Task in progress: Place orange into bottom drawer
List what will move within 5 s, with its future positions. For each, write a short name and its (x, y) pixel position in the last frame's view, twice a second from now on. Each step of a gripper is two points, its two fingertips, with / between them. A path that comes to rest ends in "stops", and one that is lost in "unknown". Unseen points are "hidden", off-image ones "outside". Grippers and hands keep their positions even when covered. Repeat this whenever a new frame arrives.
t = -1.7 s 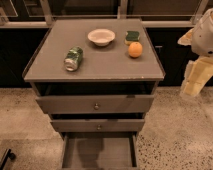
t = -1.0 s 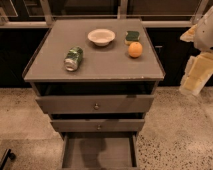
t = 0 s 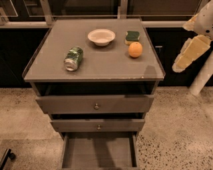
robot gripper: (176, 69)/(184, 27) (169, 62)/(177, 24) (160, 55)/(168, 22) (153, 49)/(162, 22) (151, 49)/(161, 23) (145, 50)/(155, 27) (140, 52)/(150, 31) (136, 54)/(145, 35) (132, 57)/(140, 39) (131, 57)/(138, 41) (131, 55)/(135, 42)

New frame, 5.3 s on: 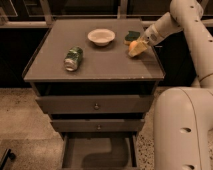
orange: (136, 48) (136, 48) (135, 50) (137, 46) (134, 45) (131, 45) (133, 46) (128, 58) (125, 65) (128, 80) (132, 94)
robot gripper: (131, 54)/(135, 42) (131, 55)/(135, 43) (131, 56)/(134, 44) (133, 53)/(136, 40) (130, 52)/(133, 39) (127, 53)/(130, 39) (128, 55)/(131, 41) (123, 66)/(126, 52) (120, 73)/(123, 58) (122, 87)/(127, 73) (125, 102)/(130, 88)

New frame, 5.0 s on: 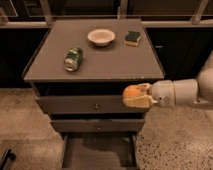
orange: (132, 94) (133, 106) (132, 117) (132, 131) (130, 135) (127, 136) (121, 137) (118, 139) (118, 140) (118, 142) (117, 144)
robot gripper: (125, 102)/(130, 88) (126, 112)/(131, 99) (126, 123)/(131, 112) (126, 135)/(131, 128) (125, 139)/(129, 132) (122, 139)/(126, 133) (117, 139)/(120, 134) (114, 140)/(117, 137) (114, 141)/(117, 138) (114, 142)/(117, 139) (113, 144)/(116, 142)

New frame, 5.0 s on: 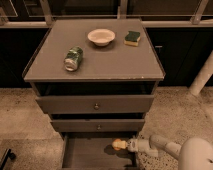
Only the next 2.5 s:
orange: (117, 144) (117, 147) (118, 148) stops
robot gripper: (113, 144)/(116, 142) (113, 146)/(116, 144) (114, 147)/(116, 145) stops

